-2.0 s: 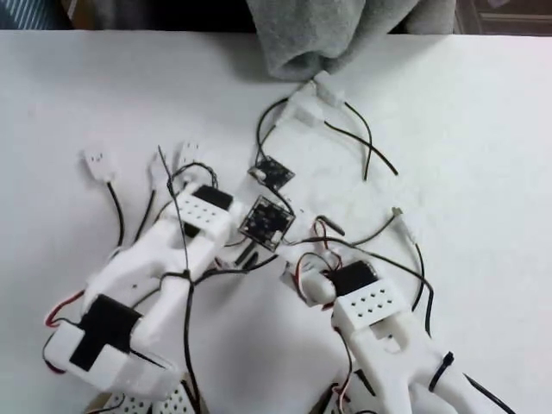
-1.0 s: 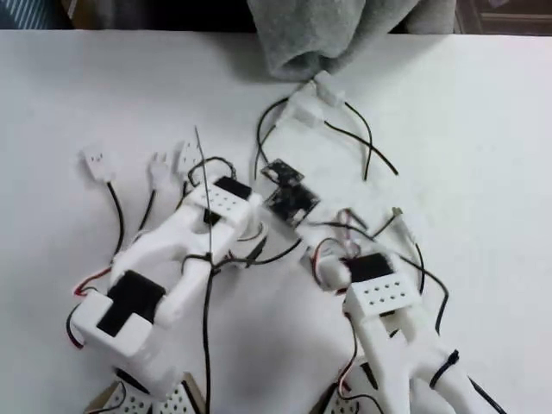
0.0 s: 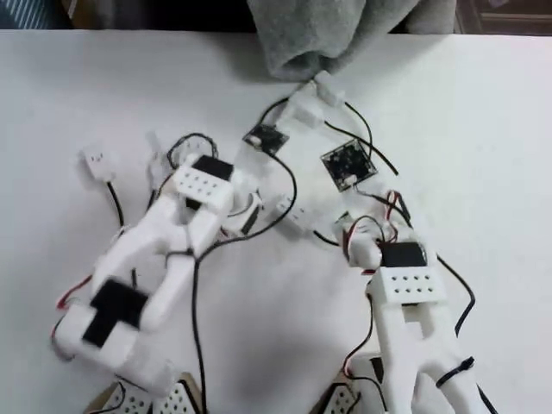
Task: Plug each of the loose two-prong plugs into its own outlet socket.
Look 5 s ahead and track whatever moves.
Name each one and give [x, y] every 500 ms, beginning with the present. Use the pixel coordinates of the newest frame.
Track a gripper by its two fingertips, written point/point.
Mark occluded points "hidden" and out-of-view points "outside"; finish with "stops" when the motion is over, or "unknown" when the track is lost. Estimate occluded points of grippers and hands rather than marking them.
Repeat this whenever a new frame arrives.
white two-prong plug with black cord: [241, 221] hidden hidden [212, 177] hidden hidden hidden hidden hidden hidden [208, 172]
left gripper: [238, 227]/[246, 232] [233, 191]/[244, 197] [222, 182]/[237, 185] [211, 173]/[230, 174] [204, 169]/[225, 169] [201, 168]/[222, 169] [198, 167]/[218, 169] [198, 163]/[217, 166] [193, 164]/[213, 166] [199, 161]/[217, 165] [201, 160]/[219, 164]
right gripper: [340, 217]/[348, 214] [339, 217]/[348, 214] [320, 187]/[330, 182] [301, 157]/[312, 149] [268, 145]/[279, 136] [225, 145]/[236, 135] [182, 145]/[193, 134] [202, 121]/[216, 103] [169, 157]/[181, 140] [192, 145]/[206, 129] [202, 138]/[217, 121]

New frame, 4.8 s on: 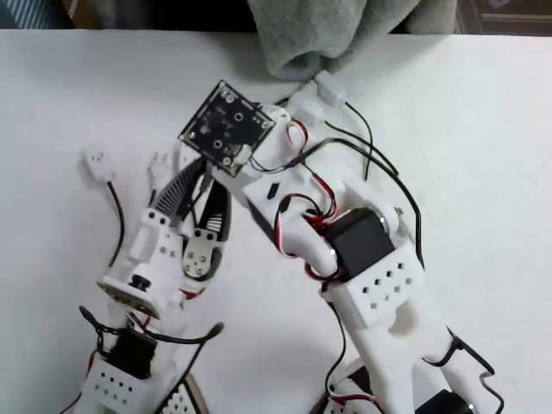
white two-prong plug with black cord: [208, 172] hidden hidden hidden [197, 159] [205, 143] hidden hidden hidden hidden hidden
left gripper: [203, 160]/[220, 164] [199, 160]/[216, 163] [195, 160]/[213, 163] [192, 160]/[208, 164] [188, 160]/[204, 164] [197, 140]/[212, 145] [244, 146]/[257, 152] [277, 171]/[287, 177] [285, 187]/[295, 193] [290, 192]/[299, 198] [288, 194]/[297, 200]
right gripper: [205, 138]/[221, 122] [196, 137]/[211, 119] [187, 136]/[202, 116] [251, 160]/[264, 146] [314, 184]/[325, 176] [337, 224]/[347, 220] [359, 256]/[370, 253] [382, 268]/[392, 266] [389, 274]/[399, 273] stops

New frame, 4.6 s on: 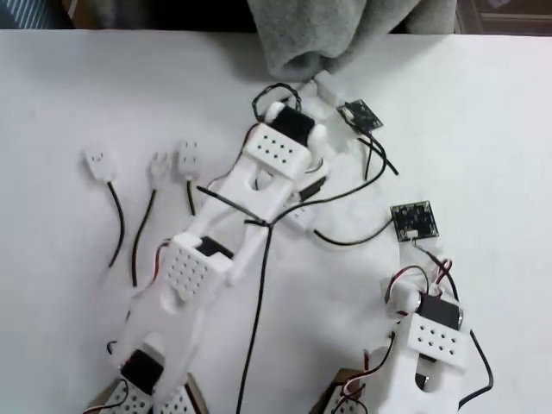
white socket with curved black cord: [294, 215] [296, 216] [297, 218] [298, 219] [298, 219] [298, 219] [298, 221] [297, 224] [297, 227] [301, 241] [304, 257]
left gripper: [291, 193]/[300, 199] [287, 195]/[297, 201] [284, 196]/[293, 202] [280, 198]/[290, 204] [285, 198]/[294, 204] [290, 199]/[299, 205] [290, 202]/[299, 208] [287, 206]/[296, 212] [284, 210]/[293, 216] [292, 223]/[302, 229] [301, 237]/[311, 244]

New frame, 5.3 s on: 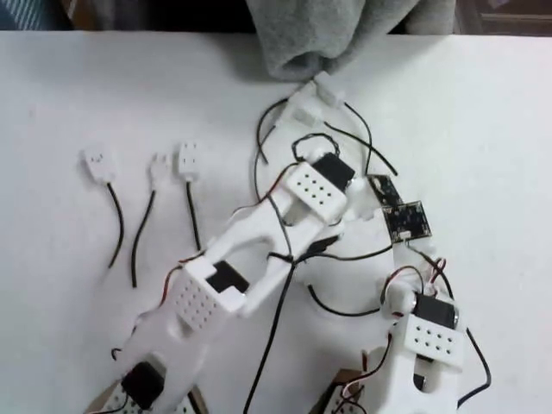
white two-prong plug with black cord: hidden hidden hidden hidden [293, 236] hidden hidden hidden hidden hidden [306, 97]
white socket with curved black cord: [301, 267] [304, 260] [304, 256] [304, 253] [304, 251] hidden hidden hidden hidden hidden hidden
white two-prong plug with black cord: hidden hidden hidden hidden hidden [405, 226] [405, 226] [405, 226] hidden [405, 178] [405, 179]
left gripper: [298, 246]/[308, 253] [291, 235]/[293, 251] [244, 228]/[250, 241] [189, 223]/[199, 229] [150, 221]/[163, 223] [136, 225]/[147, 228] [157, 230]/[166, 231] [160, 226]/[168, 226] [160, 226]/[168, 226] [160, 225]/[168, 225] [130, 219]/[140, 218]
right gripper: [386, 275]/[396, 274] [386, 275]/[396, 274] [386, 274]/[396, 273] [386, 272]/[397, 270] [360, 272]/[375, 266] [297, 274]/[318, 258] [288, 255]/[309, 240] [292, 230]/[310, 217] [313, 142]/[332, 132] [317, 115]/[336, 106] [298, 115]/[327, 105]

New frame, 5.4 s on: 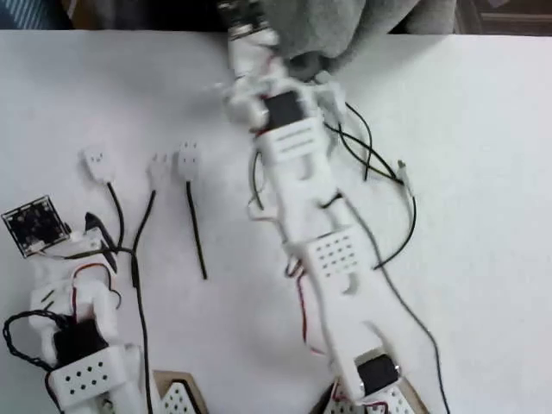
white socket with straight black cord: [189, 161] [189, 161] hidden hidden [240, 148] [301, 61] [337, 117] [351, 164] [335, 185] [319, 206] [312, 214]
left gripper: [78, 216]/[88, 213] [76, 216]/[85, 214] [76, 216]/[85, 214] [76, 216]/[85, 214] [76, 216]/[85, 214] [76, 216]/[85, 214] [77, 216]/[86, 213] [78, 216]/[86, 213] [78, 216]/[86, 213] [78, 216]/[86, 213] [93, 211]/[103, 210]
right gripper: [239, 115]/[269, 106] [179, 151]/[207, 145] [174, 171]/[200, 166] [192, 166]/[213, 161] [229, 148]/[251, 145] [291, 63]/[312, 62] [326, 112]/[348, 115] [340, 151]/[363, 157] [325, 162]/[351, 169] [310, 173]/[338, 181] [386, 127]/[411, 145]

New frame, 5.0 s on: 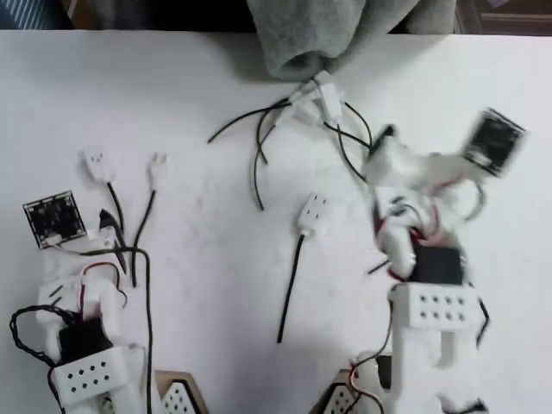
white two-prong plug with black cord: [158, 171] [158, 171] [158, 171] [158, 171] [158, 171] [162, 173] [166, 175] [184, 200] [193, 259] [188, 279] [175, 273]
left gripper: [93, 211]/[103, 210] [107, 215]/[117, 214] [93, 195]/[113, 198] [102, 168]/[126, 179] [145, 173]/[165, 182] [154, 178]/[169, 186] [162, 183]/[174, 189] [179, 209]/[189, 215] [187, 262]/[198, 268] [184, 281]/[195, 288] [172, 271]/[183, 278]
right gripper: [386, 127]/[411, 145] [404, 221]/[417, 224] [385, 233]/[396, 234] [384, 232]/[395, 233] [384, 232]/[395, 233] [384, 232]/[395, 233] [384, 232]/[395, 233] [384, 230]/[395, 231] [384, 231]/[395, 232] [383, 231]/[394, 232] [379, 231]/[390, 232]

